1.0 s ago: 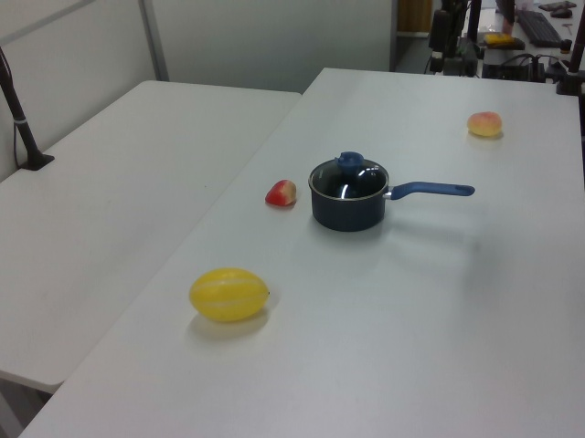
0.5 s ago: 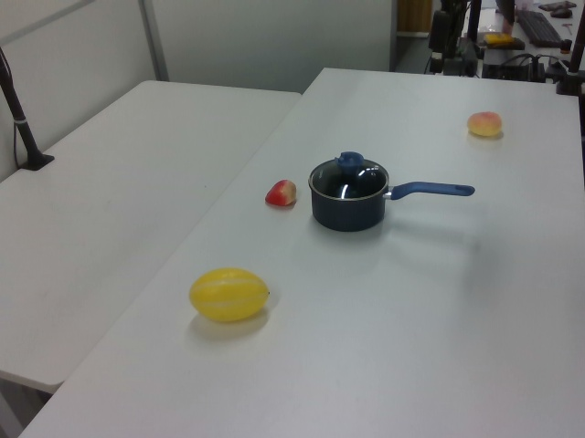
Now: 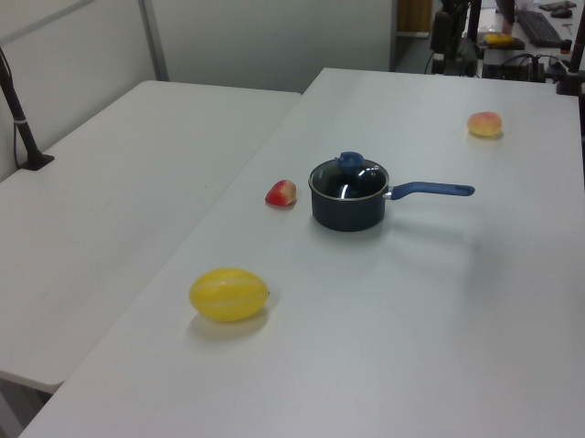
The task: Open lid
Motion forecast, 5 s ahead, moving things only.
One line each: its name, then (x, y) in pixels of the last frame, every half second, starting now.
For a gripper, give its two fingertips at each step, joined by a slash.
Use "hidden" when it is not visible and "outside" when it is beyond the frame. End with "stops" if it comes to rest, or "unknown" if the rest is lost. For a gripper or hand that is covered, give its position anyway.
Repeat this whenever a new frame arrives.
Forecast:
glass lid with blue knob: (349, 177) (349, 177) (349, 177) (349, 177) (349, 177) (349, 177) (349, 177) (349, 176) (347, 173) (364, 145) (419, 127)
gripper: (447, 60)/(436, 73) (448, 61)/(436, 74) (409, 74)/(395, 88) (378, 102)/(361, 117) (361, 130)/(338, 146) (360, 141)/(337, 159) (357, 151)/(334, 169) (352, 159)/(337, 172) (350, 157)/(335, 169) (362, 127)/(346, 140) (415, 105)/(406, 119)

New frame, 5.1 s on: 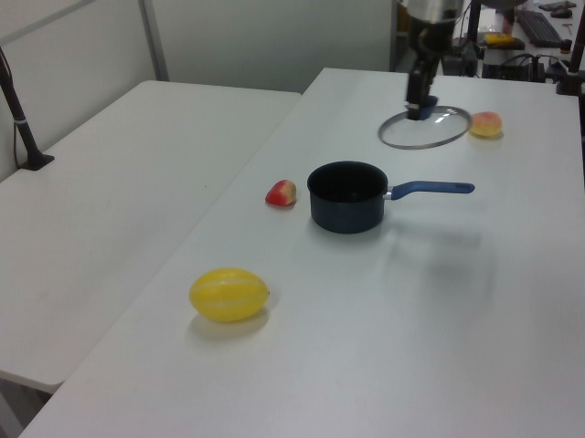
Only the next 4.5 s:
glass lid with blue knob: (425, 125) (485, 152) (513, 189) (500, 223) (474, 246) (455, 259) (447, 261) stops
gripper: (421, 105)/(413, 119) (473, 131)/(473, 147) (496, 169)/(501, 188) (485, 204)/(492, 224) (459, 226)/(464, 246) (444, 239)/(447, 258) (439, 236)/(442, 257) (438, 223)/(439, 250) (447, 168)/(446, 194) (469, 82)/(458, 103)

